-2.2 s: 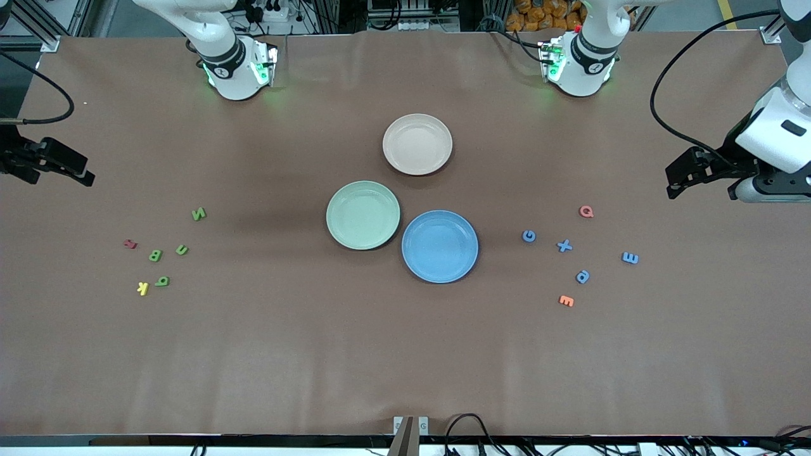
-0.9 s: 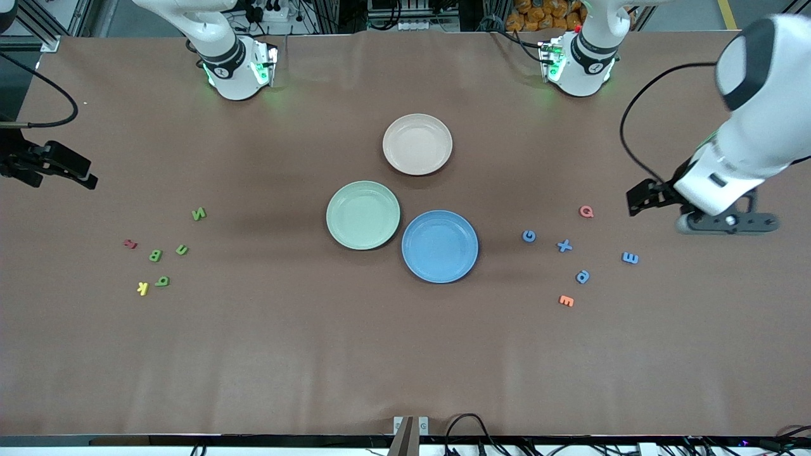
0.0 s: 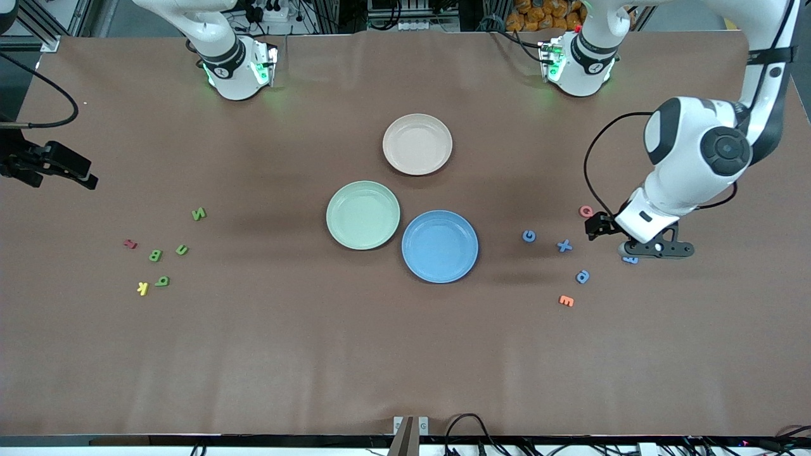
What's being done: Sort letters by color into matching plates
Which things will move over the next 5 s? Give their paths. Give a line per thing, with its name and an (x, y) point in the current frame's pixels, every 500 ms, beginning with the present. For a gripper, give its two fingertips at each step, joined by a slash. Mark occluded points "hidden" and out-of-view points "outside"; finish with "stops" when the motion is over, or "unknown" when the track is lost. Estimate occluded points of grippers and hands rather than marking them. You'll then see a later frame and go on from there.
robot's left gripper: (591, 238)/(630, 239) (581, 237)/(616, 233) (573, 241)/(607, 236) (550, 250)/(581, 242) (546, 250)/(575, 242) (546, 250)/(575, 243) (548, 251)/(577, 244) (549, 252)/(577, 246) (558, 252)/(570, 249) stops
robot's right gripper: (44, 183)/(94, 184) (44, 183)/(94, 184) (44, 183)/(94, 184) (44, 183)/(94, 184) (44, 183)/(94, 184) (44, 184)/(94, 185) (52, 194)/(101, 196) (74, 231)/(118, 235) (115, 250)/(151, 255) (148, 239)/(180, 245) (169, 233)/(198, 239)

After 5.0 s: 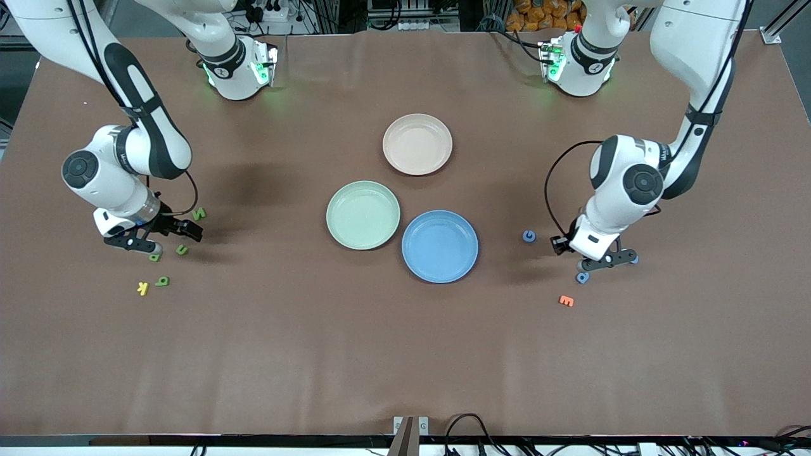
robot's left gripper: (558, 252)/(569, 250) (516, 249)/(528, 246) (474, 239)/(485, 236) (448, 240)/(460, 237) (442, 241)/(460, 237) (446, 244)/(478, 236) (470, 252)/(503, 247) (505, 249)/(539, 251) (513, 239)/(547, 246) (509, 230)/(541, 239) (515, 230)/(546, 239)
robot's right gripper: (169, 233)/(199, 238) (177, 220)/(205, 226) (181, 214)/(210, 219) (187, 210)/(215, 215) (188, 206)/(216, 212) (189, 205)/(216, 210) (194, 207)/(210, 210) (195, 208)/(208, 210) (188, 207)/(209, 211) stops

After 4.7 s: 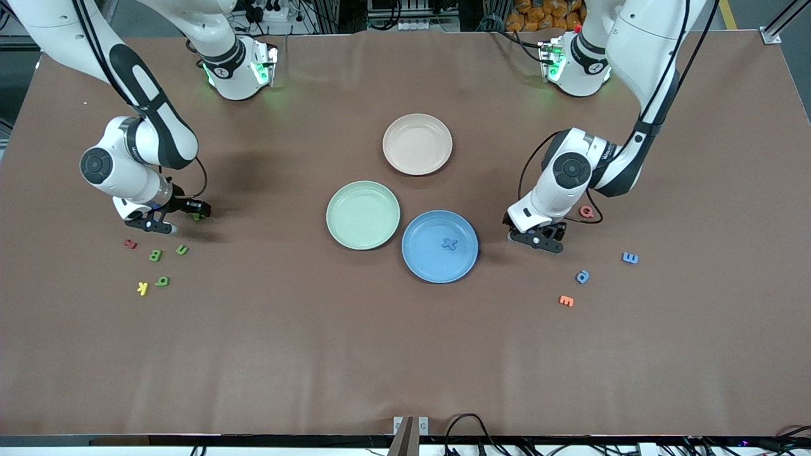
green letter N: (199, 214) (199, 214) (196, 217) (192, 221) (198, 231) (230, 233) (289, 225) (337, 220) (359, 219) stops
robot's left gripper: (511, 230)/(543, 239) (515, 229)/(546, 238) (517, 231)/(541, 238) (522, 235)/(534, 238) (522, 237)/(534, 240) (521, 243)/(533, 245) (505, 246)/(517, 248) (475, 235)/(487, 235) (446, 227)/(458, 227) (429, 233)/(446, 232) (443, 247)/(477, 245)
robot's right gripper: (188, 209)/(208, 213) (190, 210)/(206, 214) (191, 212)/(204, 215) (187, 217)/(200, 220) (181, 229)/(194, 231) (217, 239)/(230, 241) (277, 230)/(291, 231) (342, 214)/(356, 216) (344, 217)/(367, 220) (312, 235)/(344, 238) (257, 257)/(290, 257)

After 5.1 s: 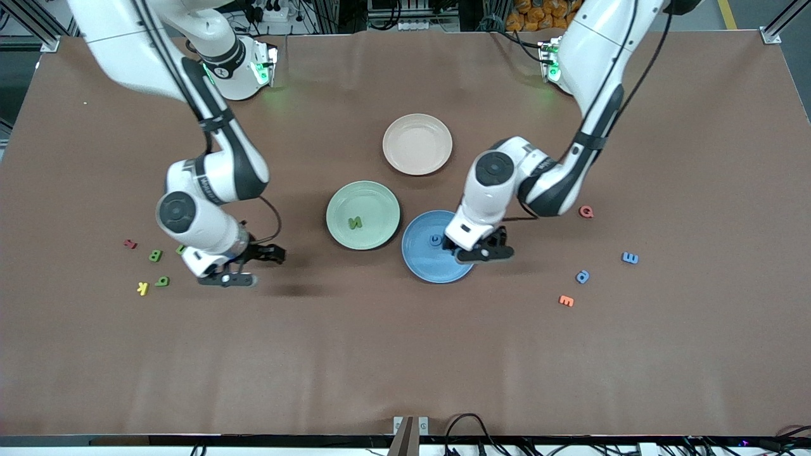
robot's left gripper: (454, 253)/(487, 250) (508, 274)/(543, 276) (536, 276)/(571, 287) (559, 277)/(593, 294) (557, 274)/(587, 296) (556, 273)/(585, 295) (564, 270)/(590, 294) (574, 270)/(600, 294) (570, 271)/(593, 292) (574, 279)/(582, 285) (573, 278)/(581, 283)
robot's right gripper: (245, 260)/(278, 261) (187, 267)/(219, 269) (153, 262)/(185, 266) (160, 257)/(190, 262) (166, 252)/(195, 257) (166, 251)/(195, 256) (168, 247)/(197, 252) (172, 249)/(194, 252) (174, 250)/(189, 252) stops

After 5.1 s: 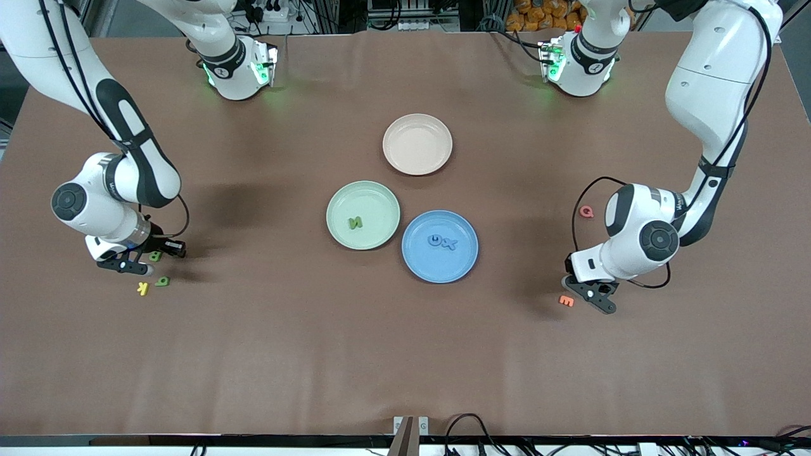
robot's left gripper: (572, 279)/(580, 284) (544, 281)/(553, 285) (504, 276)/(513, 279) (465, 260)/(474, 262) (438, 242)/(447, 244) (426, 232)/(435, 233) (420, 230)/(436, 231) (430, 243)/(463, 244) (486, 267)/(520, 269) (550, 271)/(586, 277) (605, 264)/(640, 276)
robot's right gripper: (174, 253)/(183, 254) (172, 258)/(181, 259) (190, 264)/(199, 264) (243, 266)/(252, 264) (306, 248)/(316, 245) (344, 225)/(353, 223) (347, 223)/(361, 220) (336, 226)/(368, 220) (302, 246)/(334, 245) (251, 267)/(284, 265) (195, 275)/(228, 274)

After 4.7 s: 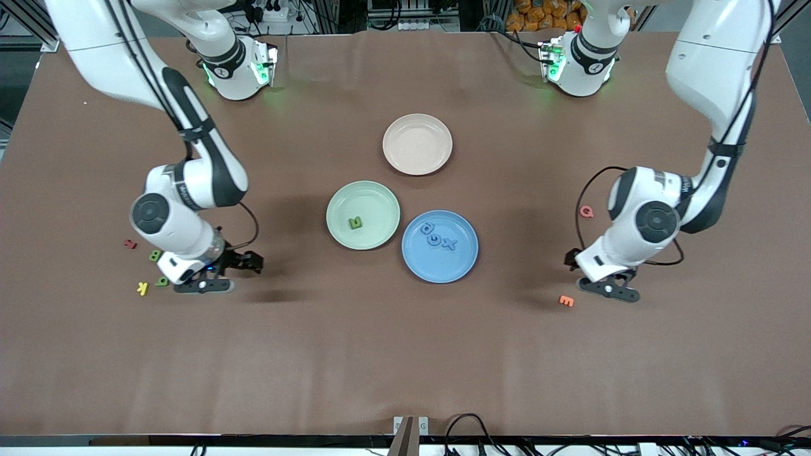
robot's left gripper: (573, 269)/(608, 278) (624, 260)/(659, 272) (625, 255)/(658, 267) (619, 256)/(652, 266) (619, 256)/(651, 265) (627, 260)/(641, 264) (627, 260)/(641, 264) (615, 269)/(629, 273) (582, 273)/(596, 276) (545, 272)/(559, 273) (507, 263)/(522, 263)
robot's right gripper: (225, 272)/(258, 270) (174, 273)/(207, 274) (156, 273)/(187, 275) (152, 281)/(183, 284) (148, 284)/(178, 287) (150, 284)/(180, 288) (151, 285)/(180, 288) (148, 284)/(174, 287) stops

